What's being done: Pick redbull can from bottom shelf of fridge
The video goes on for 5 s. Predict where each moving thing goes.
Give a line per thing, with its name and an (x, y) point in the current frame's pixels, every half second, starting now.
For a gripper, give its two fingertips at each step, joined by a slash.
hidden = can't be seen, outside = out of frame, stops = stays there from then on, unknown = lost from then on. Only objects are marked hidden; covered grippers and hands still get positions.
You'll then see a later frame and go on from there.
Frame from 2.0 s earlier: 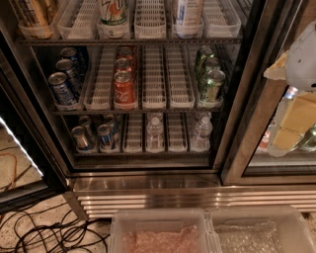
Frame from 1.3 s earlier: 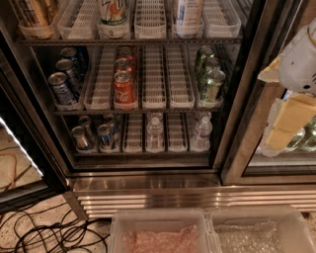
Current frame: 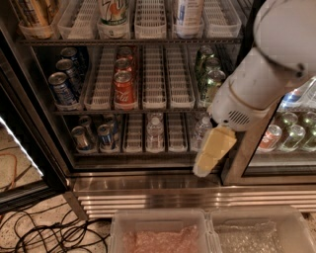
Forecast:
robot gripper: (199, 173)/(207, 111) (185, 177)/(199, 118) (166, 185)/(184, 130) (143, 188)/(164, 139) (132, 188)/(157, 142) (122, 187)/(149, 143) (109, 175)/(139, 140) (104, 173)/(136, 140) (90, 174)/(122, 143) (78, 175)/(111, 147) (70, 176)/(104, 149)

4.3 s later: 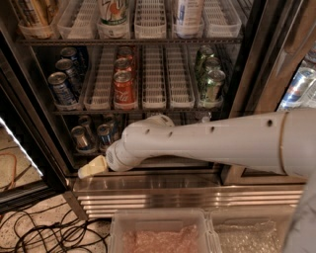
robot gripper: (80, 175)/(114, 146) (73, 175)/(107, 149) (65, 176)/(99, 151) (59, 174)/(94, 152) (62, 168)/(96, 149) (62, 166)/(97, 148) (62, 162)/(97, 147) (64, 156)/(98, 143) (65, 152)/(98, 140) (66, 148)/(98, 138) (67, 146)/(97, 136)

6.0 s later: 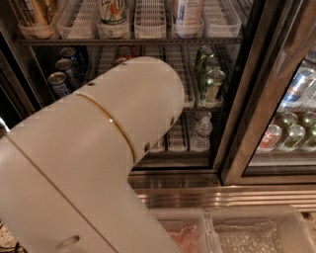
Red Bull can: hidden hidden hidden hidden hidden hidden (83, 149) (85, 164) (86, 169) (97, 200) (113, 237)
robot gripper: (68, 142)/(96, 135) (71, 142)/(93, 136) (74, 141)/(90, 136) (74, 141)/(90, 136) (74, 141)/(89, 136) (73, 141)/(89, 136) (74, 150)/(91, 146) (77, 163)/(93, 159) (78, 168)/(94, 164) (88, 195)/(105, 192) (104, 228)/(122, 227)

